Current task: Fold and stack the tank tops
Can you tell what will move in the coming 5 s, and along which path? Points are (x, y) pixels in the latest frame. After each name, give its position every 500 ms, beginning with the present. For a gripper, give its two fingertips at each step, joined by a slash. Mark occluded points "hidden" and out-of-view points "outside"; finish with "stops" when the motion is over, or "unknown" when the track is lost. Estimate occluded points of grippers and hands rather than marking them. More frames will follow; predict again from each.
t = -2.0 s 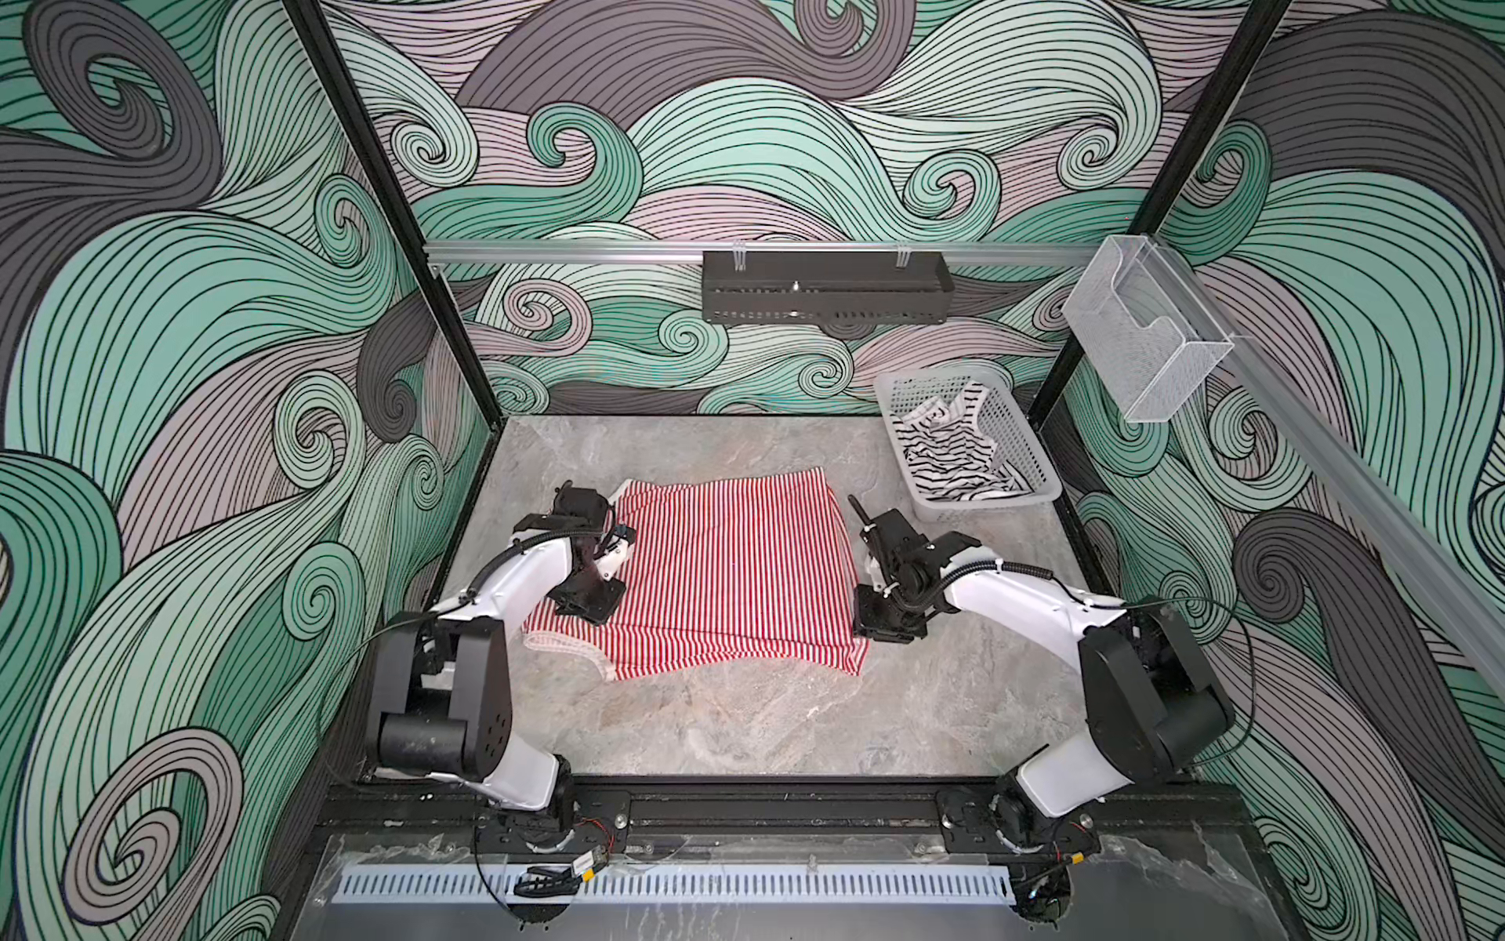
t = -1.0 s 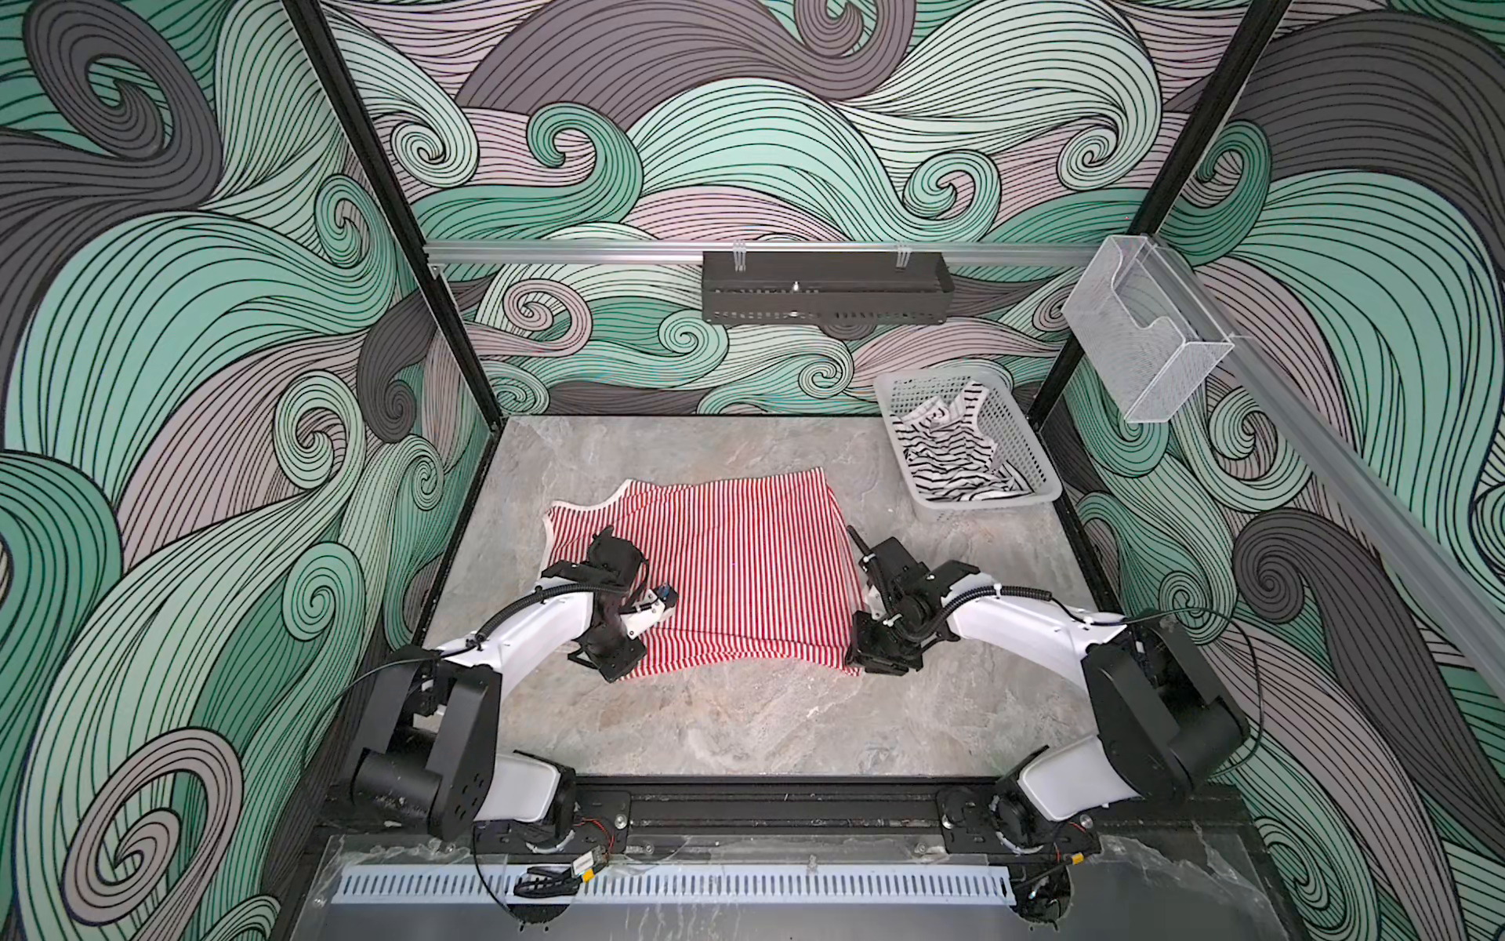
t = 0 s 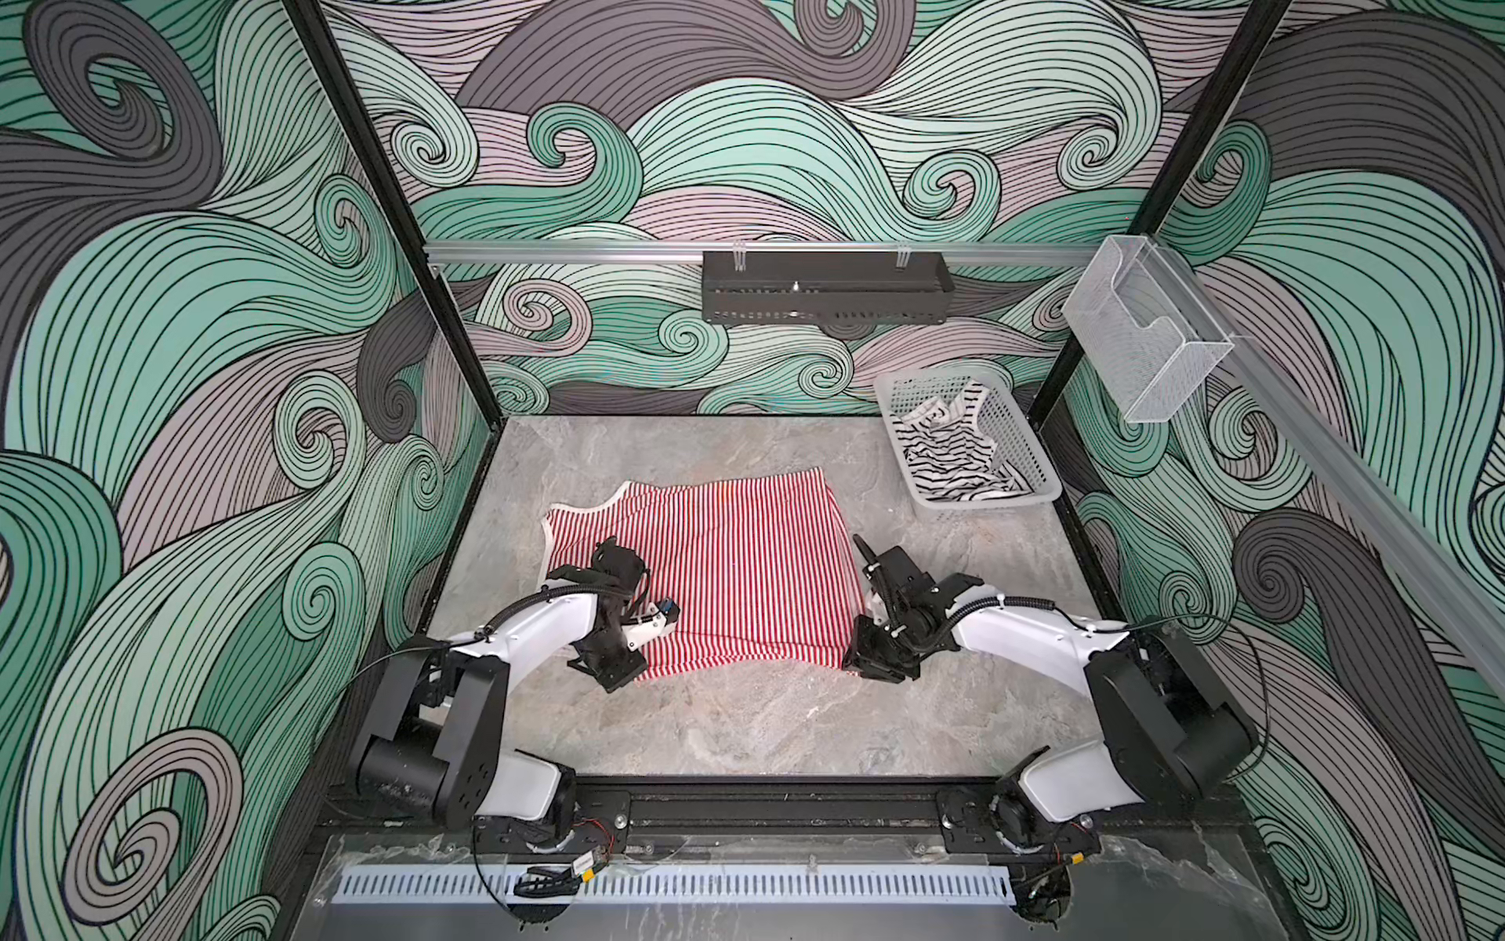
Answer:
red and white striped tank top: (715, 574) (715, 575) (713, 592) (712, 603) (708, 602) (704, 600) (703, 600) (705, 598) (704, 599) (707, 606) (710, 613)
left gripper: (611, 689)/(569, 663) (604, 693)/(561, 669) (591, 713)/(547, 686) (589, 705)/(547, 677) (604, 657)/(567, 630) (614, 631)/(578, 605) (605, 619)/(568, 600) (583, 683)/(545, 655) (576, 668)/(536, 640) (586, 621)/(544, 596) (597, 573)/(553, 552)
right gripper: (844, 666)/(896, 680) (853, 668)/(893, 677) (872, 661)/(914, 673) (877, 633)/(918, 645) (860, 583)/(899, 593) (853, 570)/(892, 578) (849, 578)/(895, 585) (840, 615)/(883, 622) (842, 633)/(887, 641) (841, 599)/(887, 608) (840, 566)/(887, 576)

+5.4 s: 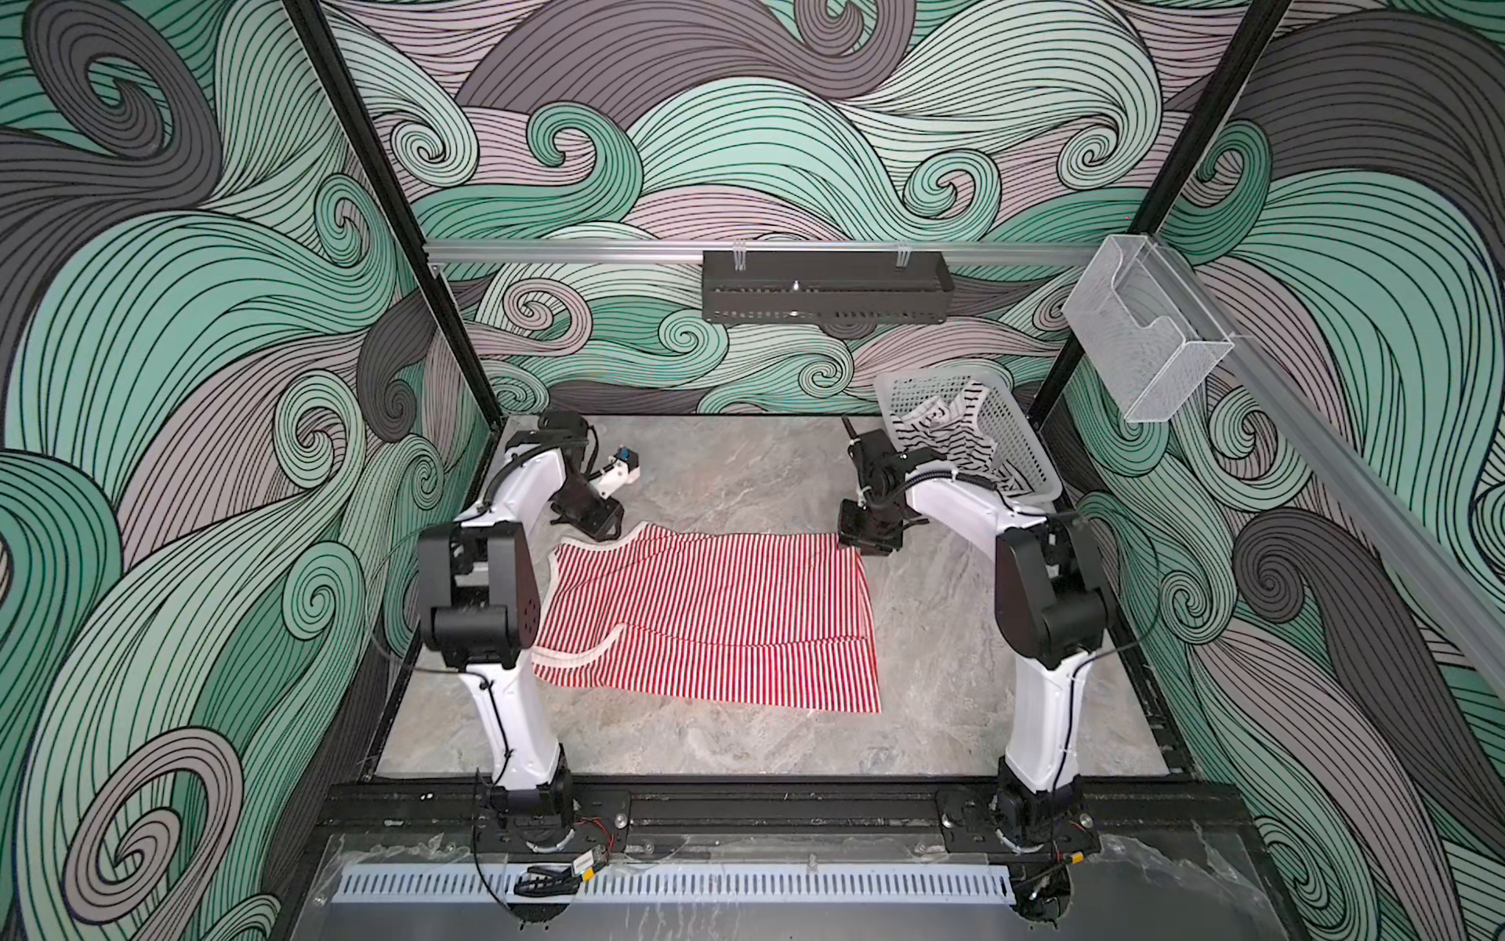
left gripper: (604, 539)/(560, 520) (630, 510)/(576, 499) (640, 515)/(583, 503) (642, 515)/(583, 503) (644, 517)/(585, 505) (646, 521)/(591, 508) (645, 525)/(595, 510) (644, 523)/(594, 509) (642, 519)/(590, 506) (637, 520)/(583, 511) (630, 546)/(575, 538)

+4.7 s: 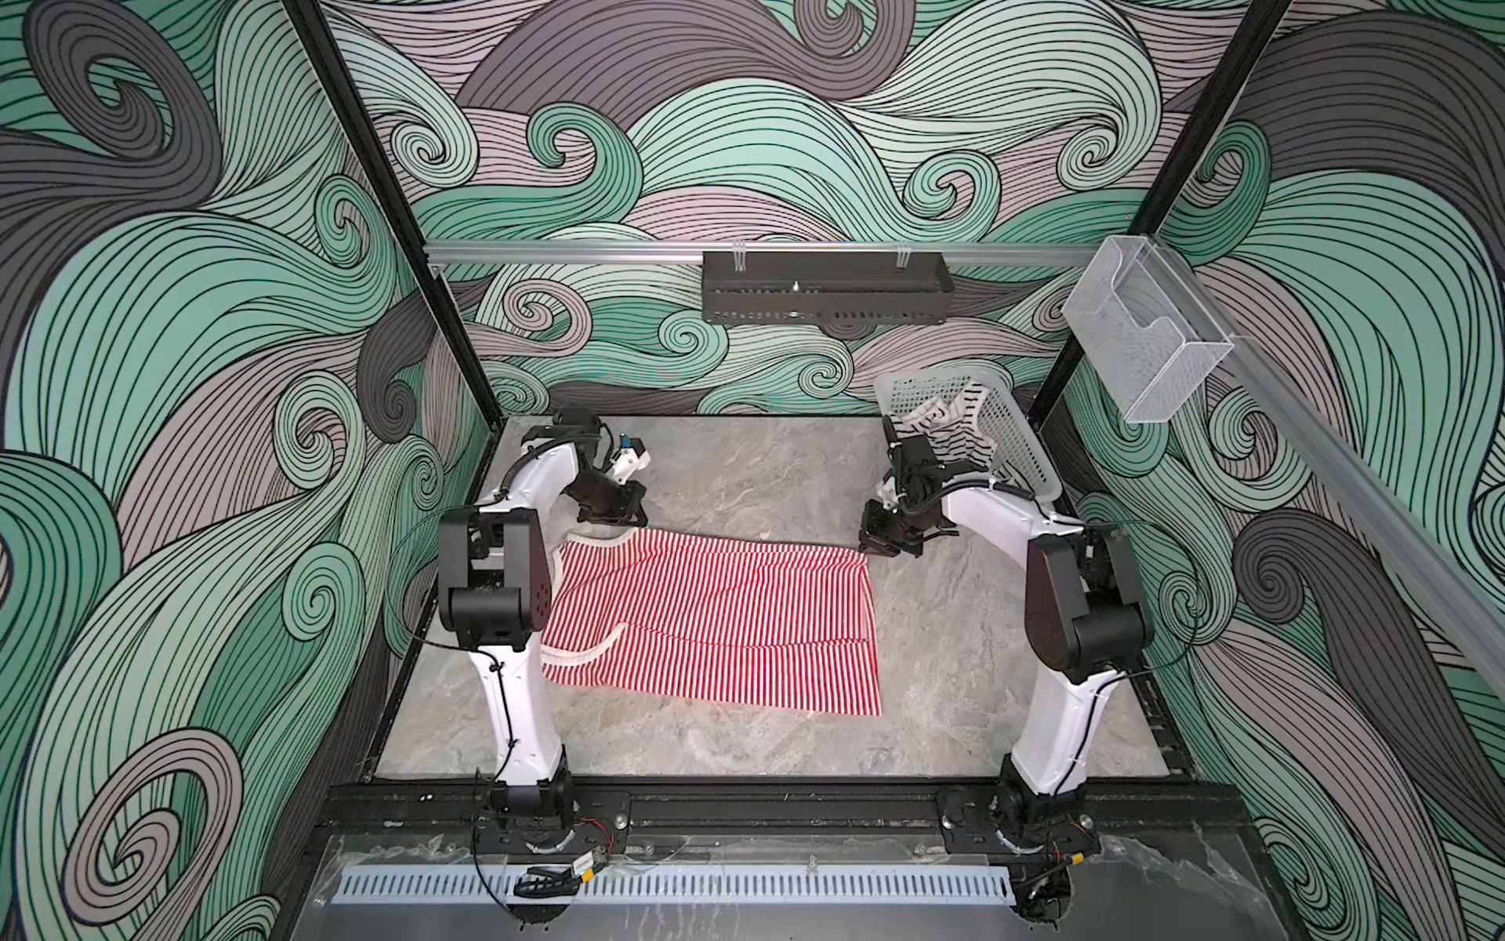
left gripper: (635, 525)/(581, 518) (625, 565)/(569, 555) (618, 593)/(562, 581) (621, 621)/(562, 607) (616, 612)/(555, 600) (637, 572)/(587, 559) (657, 533)/(619, 518) (677, 494)/(651, 478) (665, 555)/(627, 535) (654, 622)/(604, 598) (656, 652)/(605, 625)
right gripper: (858, 548)/(896, 555) (851, 581)/(891, 588) (861, 619)/(903, 626) (863, 621)/(903, 628) (854, 614)/(905, 626) (832, 626)/(881, 636) (811, 638)/(857, 646) (790, 649)/(832, 656) (783, 668)/(831, 673) (780, 682)/(836, 686) (782, 687)/(837, 692)

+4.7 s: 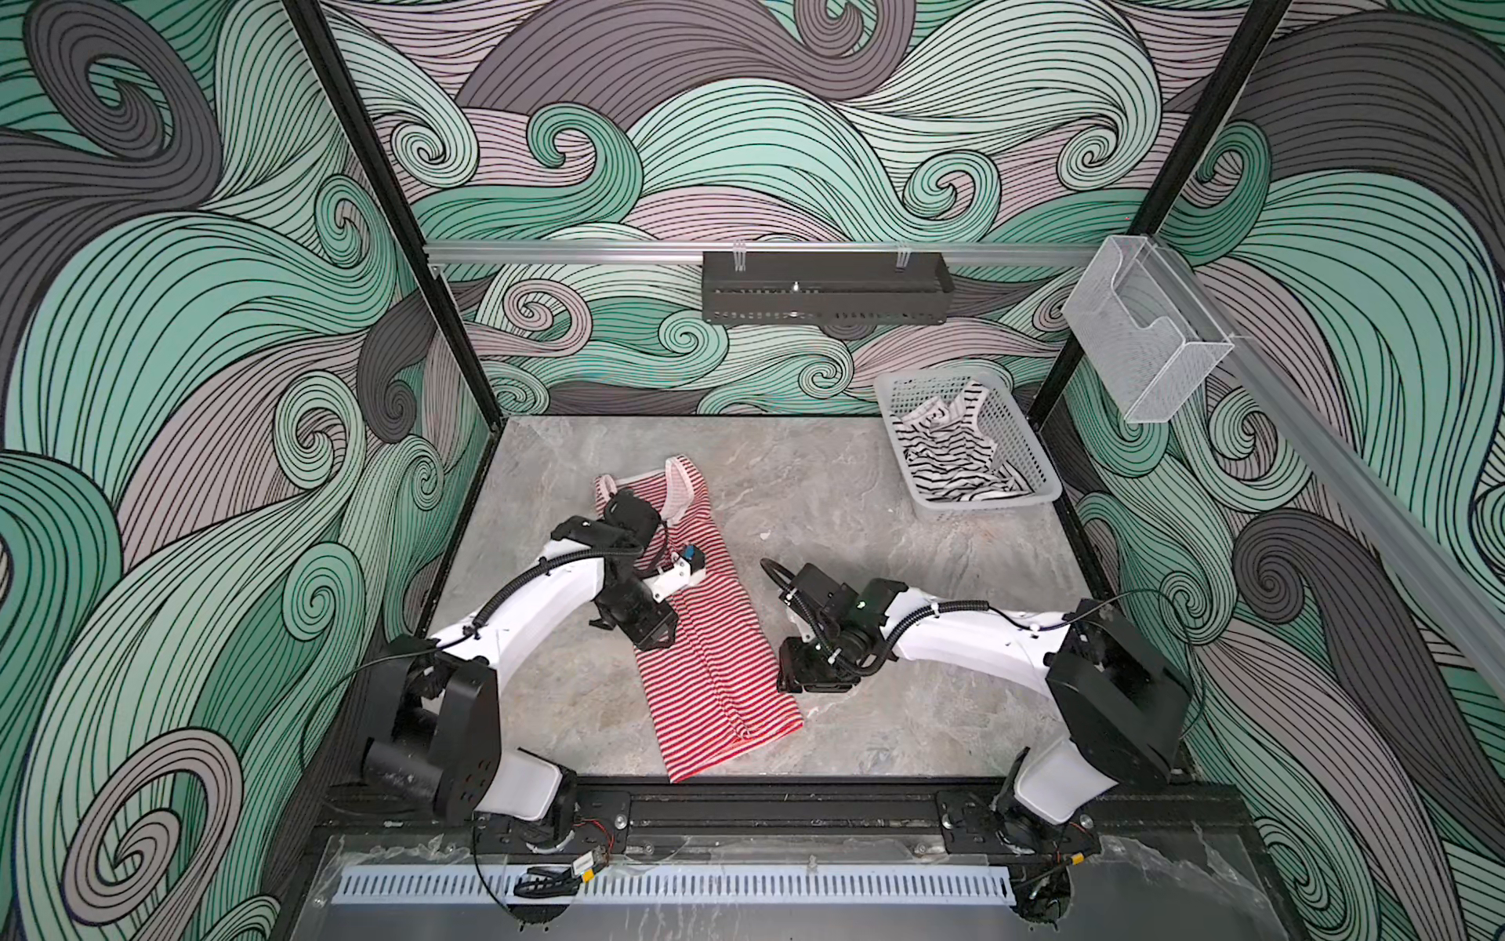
red and white striped tank top: (694, 628) (698, 618) (702, 608) (706, 598) (724, 577) (731, 569) (731, 569) (731, 569) (727, 570) (726, 583) (724, 549)
left gripper: (649, 649)/(595, 623) (660, 654)/(612, 626) (671, 659)/(629, 628) (682, 663)/(647, 630) (679, 648)/(645, 615) (676, 665)/(642, 630) (675, 702)/(640, 662) (680, 710)/(647, 668) (682, 708)/(649, 668) (687, 701)/(649, 657) (663, 598)/(624, 564)
right gripper: (778, 687)/(837, 692) (785, 687)/(837, 692) (791, 687)/(837, 693) (797, 687)/(837, 694) (804, 675)/(844, 682) (804, 669)/(847, 678) (799, 666)/(847, 681) (798, 676)/(849, 692) (805, 681)/(848, 691) (812, 653)/(861, 667) (784, 545)/(830, 558)

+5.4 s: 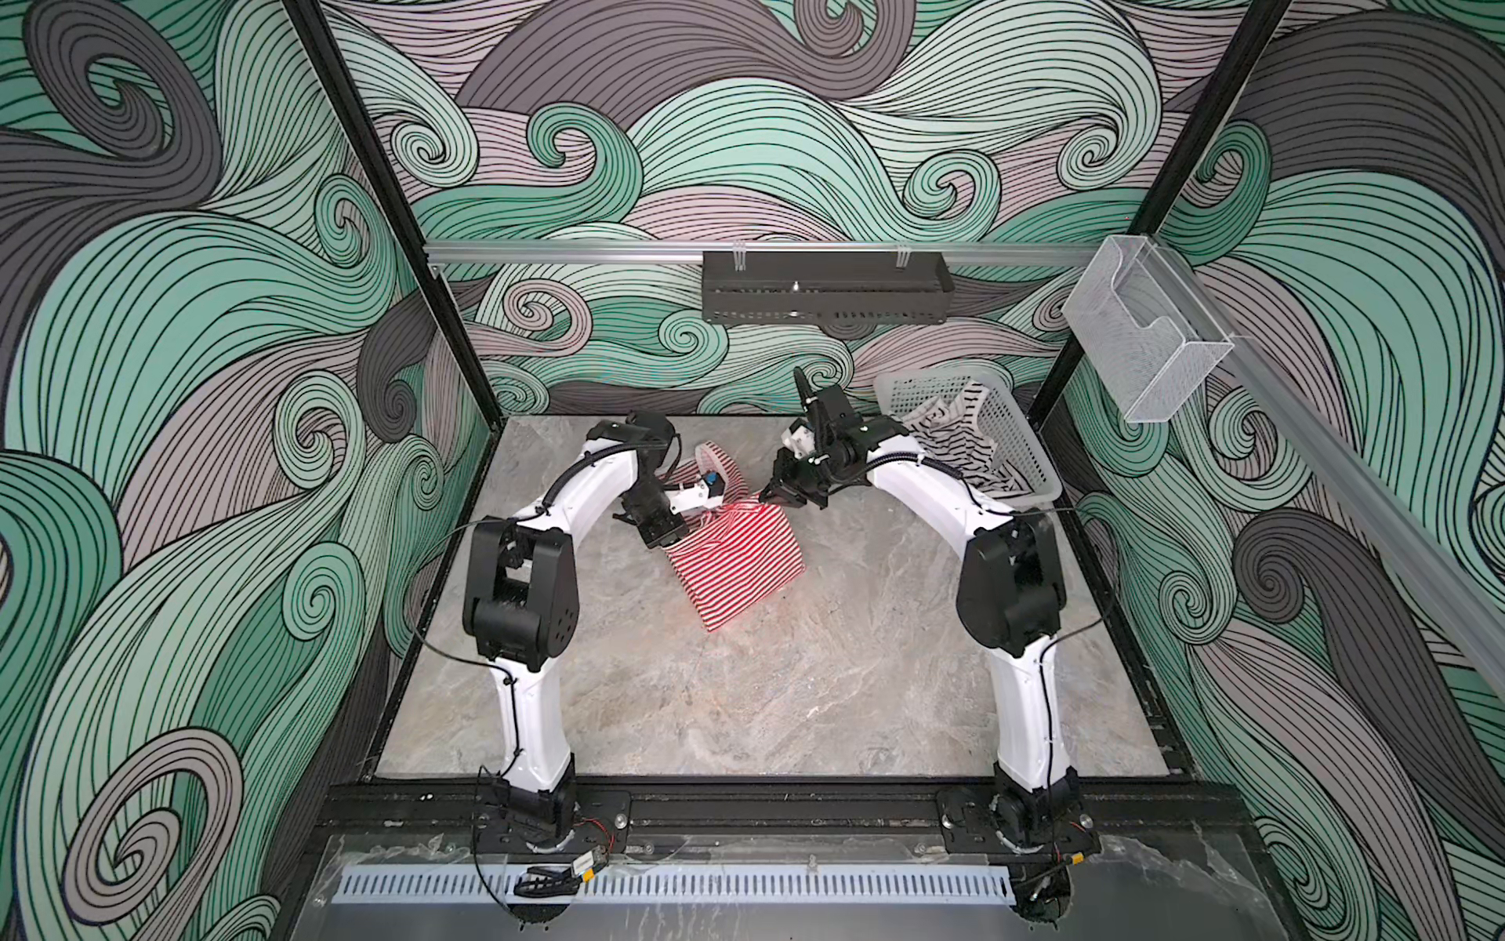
left gripper: (654, 546)/(618, 515) (661, 541)/(625, 518) (654, 536)/(609, 522) (670, 548)/(630, 529) (667, 544)/(627, 529) (674, 569)/(633, 555) (689, 615)/(646, 597) (692, 624)/(651, 605) (694, 633)/(655, 612) (695, 641)/(659, 618) (720, 658)/(672, 622)
right gripper: (760, 496)/(799, 506) (757, 506)/(802, 518) (771, 510)/(816, 525) (764, 546)/(807, 555) (775, 547)/(829, 564) (786, 555)/(843, 576) (794, 565)/(842, 584) (793, 566)/(838, 581) (795, 568)/(835, 580) (797, 571)/(831, 579) (816, 579)/(853, 588)

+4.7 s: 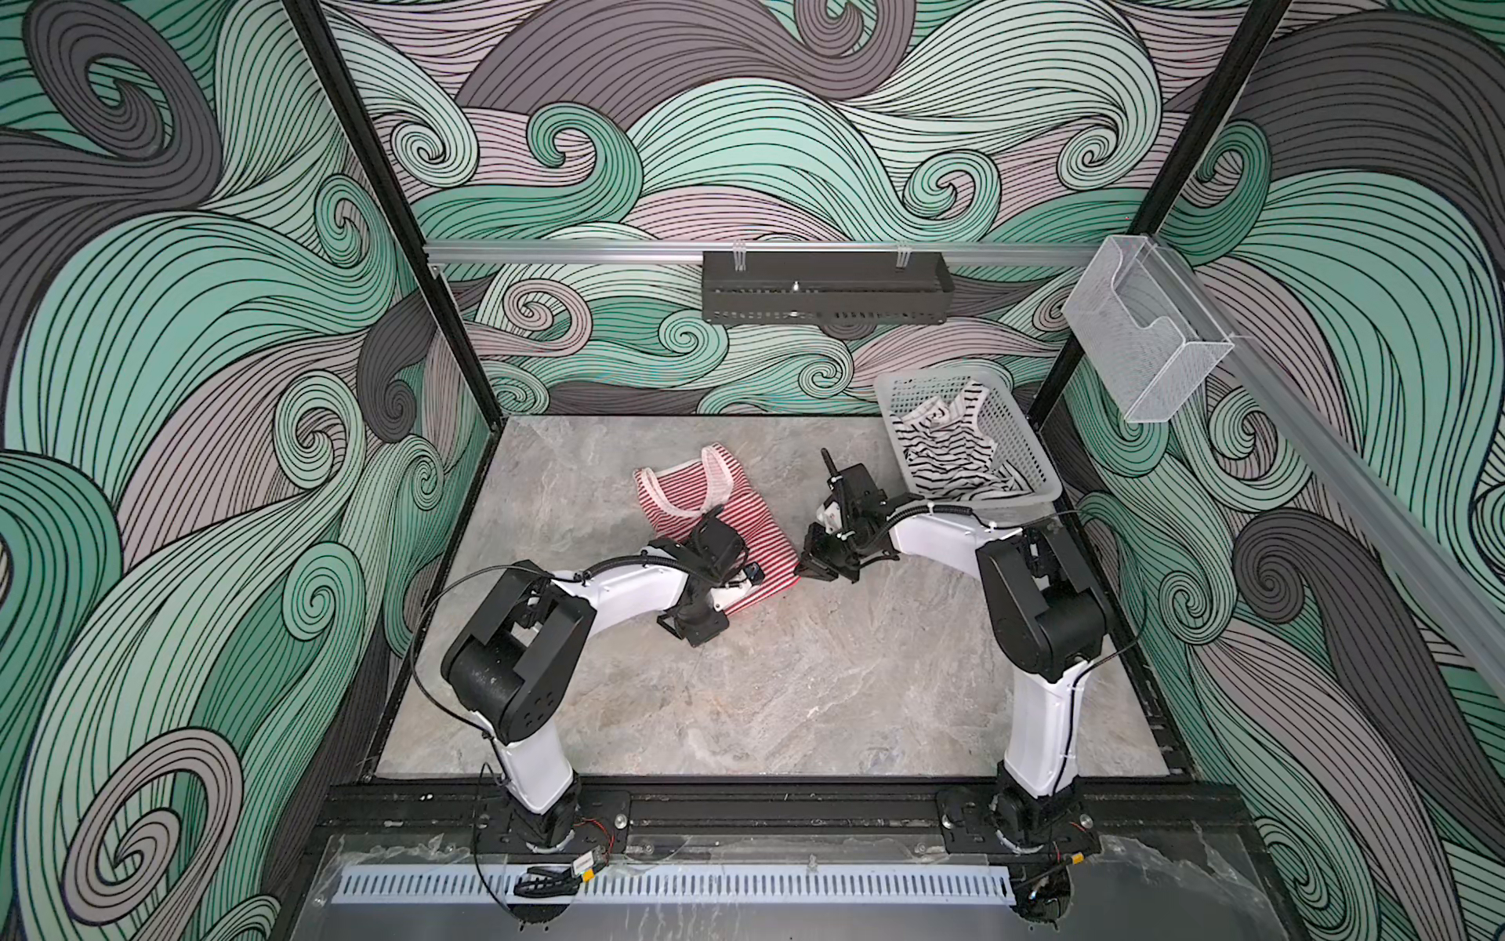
red and white striped tank top: (722, 534) (756, 575) (784, 602) (798, 600) (802, 588) (797, 586) (798, 587) (798, 588) (776, 576) (755, 566) (757, 569)
left gripper: (696, 645)/(661, 621) (736, 667)/(680, 623) (762, 668)/(687, 608) (757, 632)/(677, 576) (731, 595)/(666, 555) (712, 576)/(661, 548) (732, 595)/(684, 561) (744, 605)/(702, 569) (726, 585)/(681, 555) (711, 582)/(661, 553) (701, 599)/(659, 564)
right gripper: (797, 572)/(830, 579) (828, 583)/(868, 595) (848, 570)/(896, 586) (831, 529)/(877, 543) (797, 513)/(835, 520) (804, 513)/(844, 520) (804, 523)/(840, 530) (805, 535)/(838, 542) (791, 547)/(830, 555) (778, 563)/(823, 572) (790, 590)/(833, 596)

